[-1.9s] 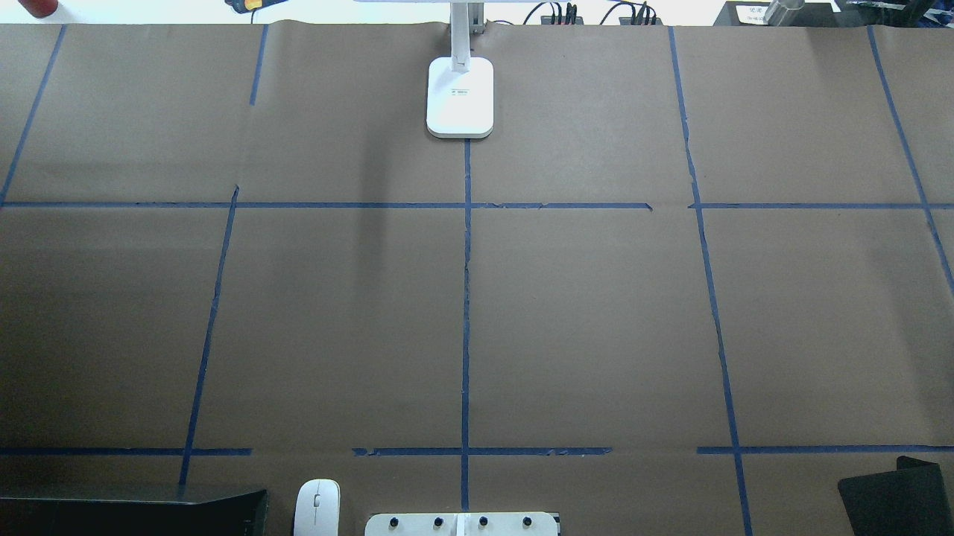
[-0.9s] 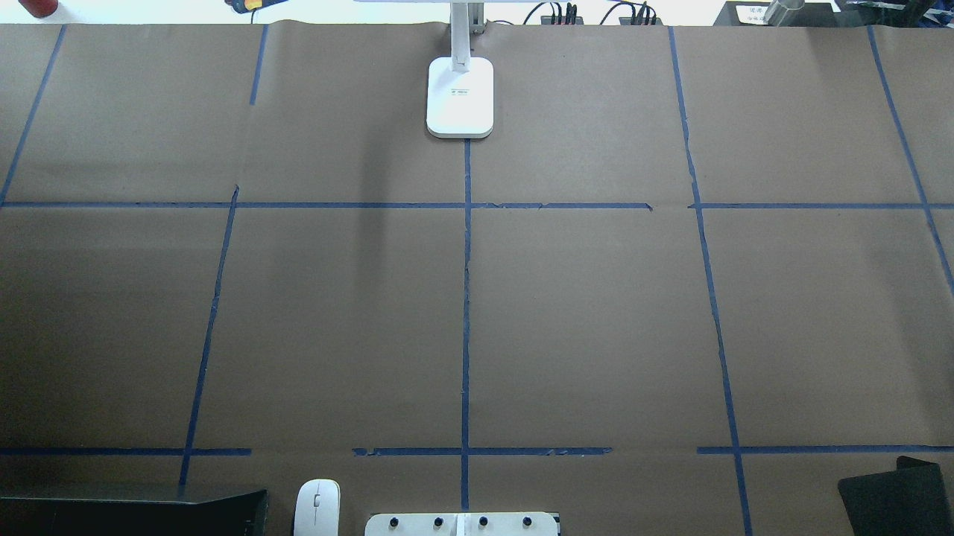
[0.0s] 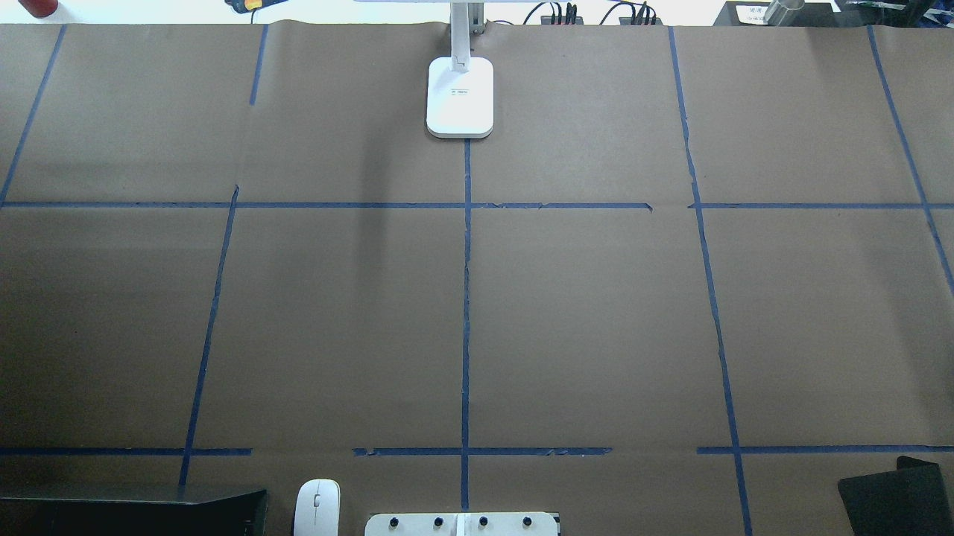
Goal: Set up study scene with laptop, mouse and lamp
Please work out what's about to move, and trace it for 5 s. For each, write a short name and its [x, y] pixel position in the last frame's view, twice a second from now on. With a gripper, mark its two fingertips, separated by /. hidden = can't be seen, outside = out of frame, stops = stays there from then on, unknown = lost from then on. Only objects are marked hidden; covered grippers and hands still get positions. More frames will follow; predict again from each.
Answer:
robot's left gripper: outside outside outside outside/[38, 319] outside/[53, 358] outside/[46, 417] outside/[40, 474] outside/[54, 478] outside/[93, 468] outside/[88, 483] [65, 500]/[67, 495]

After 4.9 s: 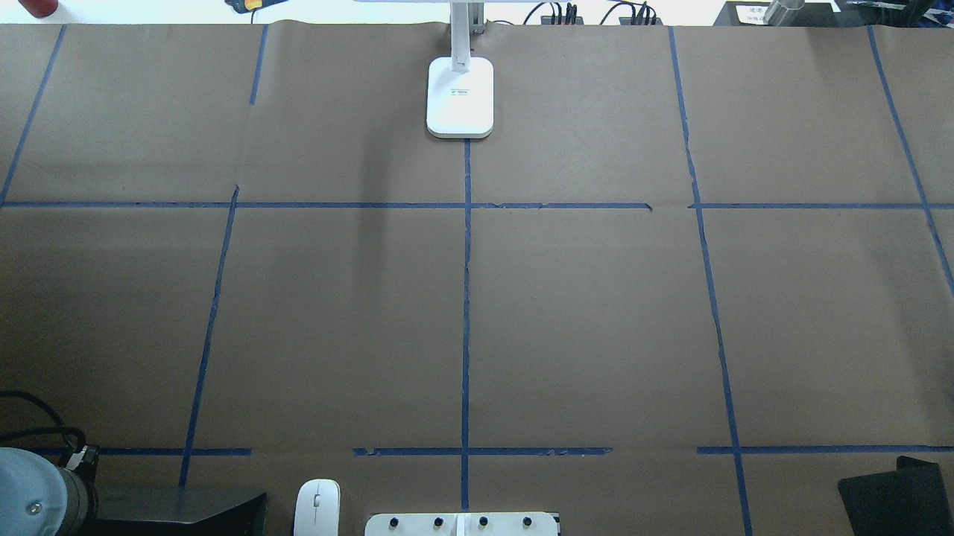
gray laptop: [131, 517] [154, 450] [177, 384] [210, 322] [275, 280] [372, 239] [434, 222] [450, 223] stops
robot's left gripper: [68, 507]/[70, 499] [40, 435]/[41, 430] [68, 319]/[70, 314] [152, 238]/[154, 234] [252, 190]/[253, 186] [378, 153]/[379, 149] [439, 149]/[439, 146] [449, 157]/[449, 151] [451, 177]/[452, 124] [409, 196]/[424, 133] [306, 265]/[351, 208]

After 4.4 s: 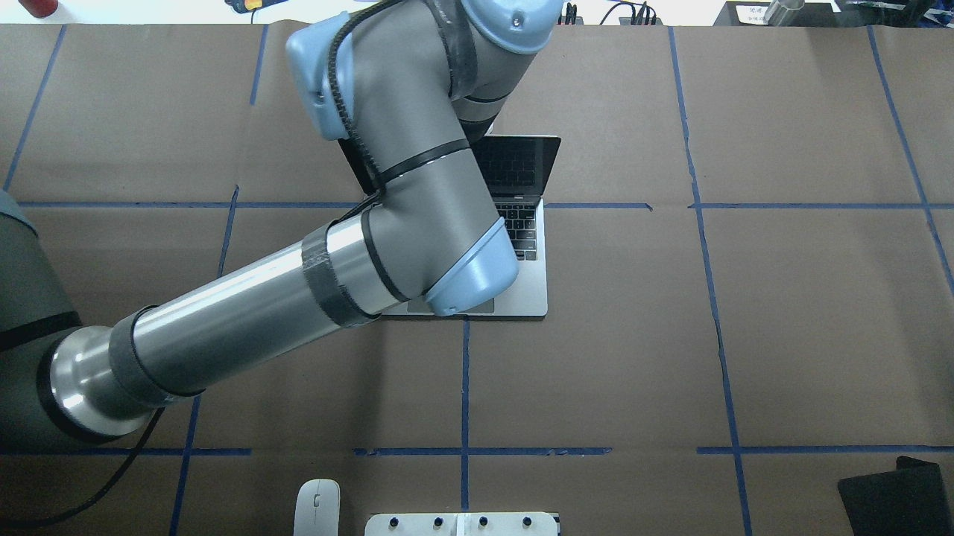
robot's left gripper: [421, 191]/[433, 129] [322, 249]/[362, 190] [285, 329]/[348, 288] [287, 366]/[359, 337] [287, 399]/[362, 380] [290, 406]/[365, 389] [294, 406]/[369, 389] [294, 405]/[370, 389] [292, 405]/[368, 388] [272, 409]/[349, 392] [267, 410]/[344, 393]
robot's right gripper: outside outside [952, 234]/outside [884, 318]/[942, 324] [880, 377]/[938, 383] [896, 426]/outside [903, 454]/outside [900, 474]/outside [914, 487]/outside [927, 494]/outside [921, 496]/outside

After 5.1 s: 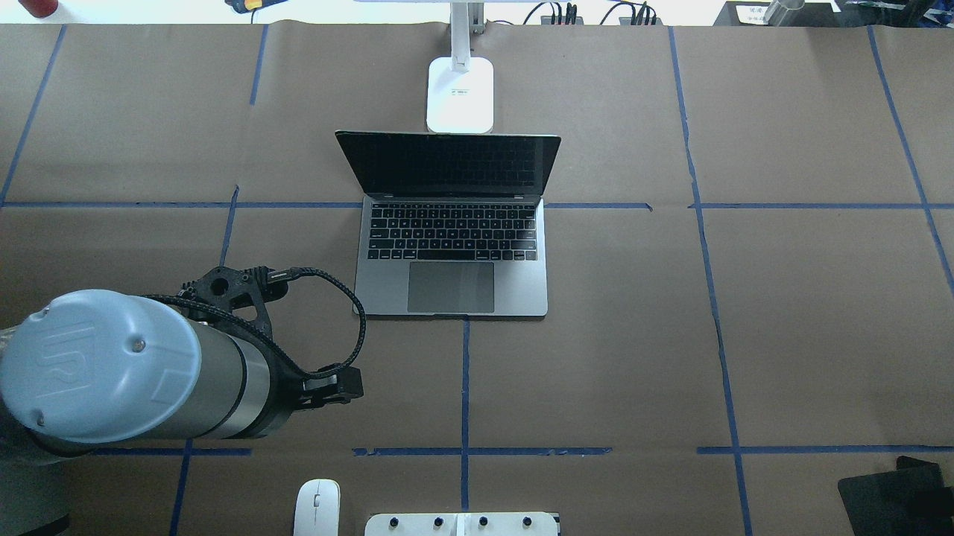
black mouse pad: [899, 508] [899, 507] [900, 507] [886, 502] [837, 487] [787, 472] [709, 407] [649, 362] [602, 318] [588, 288] [591, 268]
robot's right gripper: [919, 497]/outside [914, 498]/outside [920, 499]/[946, 501] [928, 500]/[931, 500] [907, 495]/[909, 495] [825, 452]/[826, 452] [736, 379]/[737, 379] [671, 331]/[672, 331] [616, 285]/[617, 285] [600, 248]/[601, 248] [610, 231]/[611, 231]

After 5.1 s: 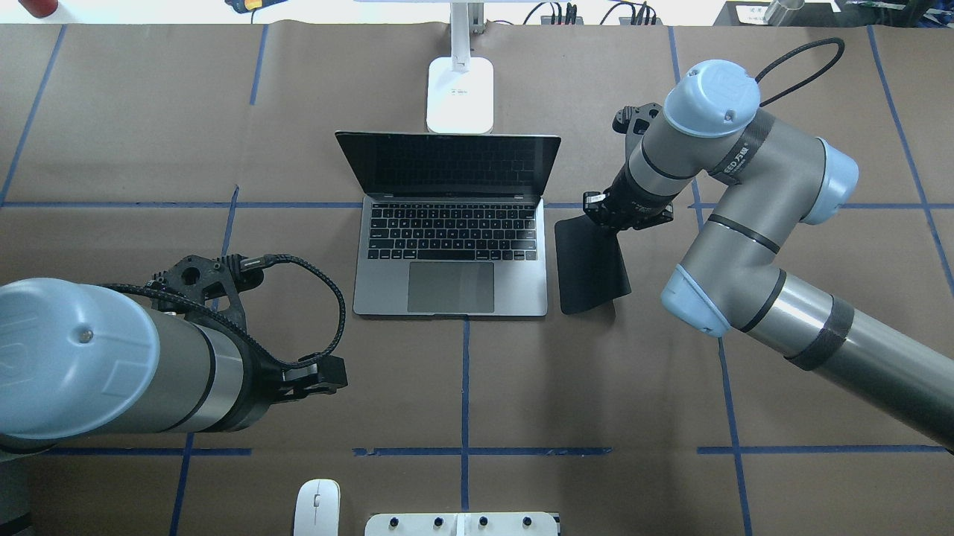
white computer mouse: [316, 511] [316, 511] [316, 511] [316, 511] [316, 511] [316, 511] [315, 511] [315, 511] [314, 508] [309, 495] [324, 468]
robot's left gripper: [251, 403]/[329, 384] [239, 409]/[317, 391] [238, 452]/[312, 439] [255, 483]/[325, 475] [285, 495]/[348, 486] [278, 516]/[341, 509] [281, 535]/[344, 530] outside/[345, 534] outside/[336, 534] [294, 518]/[336, 513] [302, 484]/[347, 478]
robot's right gripper: [610, 230]/[612, 230] [601, 223]/[630, 225] [624, 190]/[680, 198] [675, 177]/[739, 179] [699, 168]/[765, 168] [703, 165]/[768, 165] [703, 165]/[768, 165] [703, 165]/[768, 165] [707, 167]/[772, 167] [713, 171]/[779, 171] [745, 191]/[811, 188]

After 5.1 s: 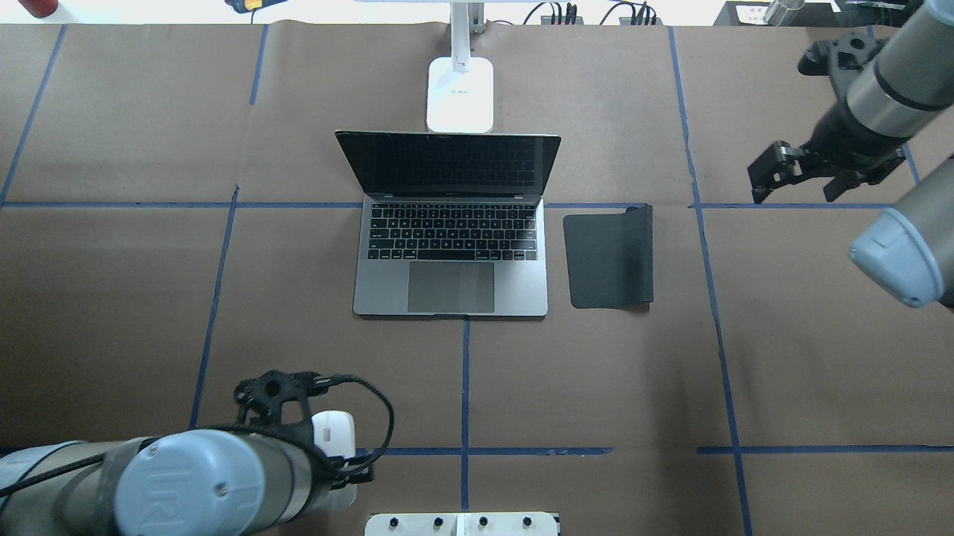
white computer mouse: [331, 459] [432, 388] hidden hidden hidden hidden hidden [602, 255] stops
robot's left gripper: [316, 472]/[361, 466] [414, 399]/[456, 396] [520, 340]/[561, 339] [585, 285]/[625, 285] [576, 266]/[612, 266] [578, 259]/[614, 259] [581, 258]/[623, 258] [577, 250]/[632, 249] [544, 244]/[600, 240] [427, 240]/[485, 239] [261, 250]/[327, 261]
robot's right gripper: [760, 196]/[826, 192] [856, 219]/[921, 211] outside outside outside outside outside outside outside outside outside

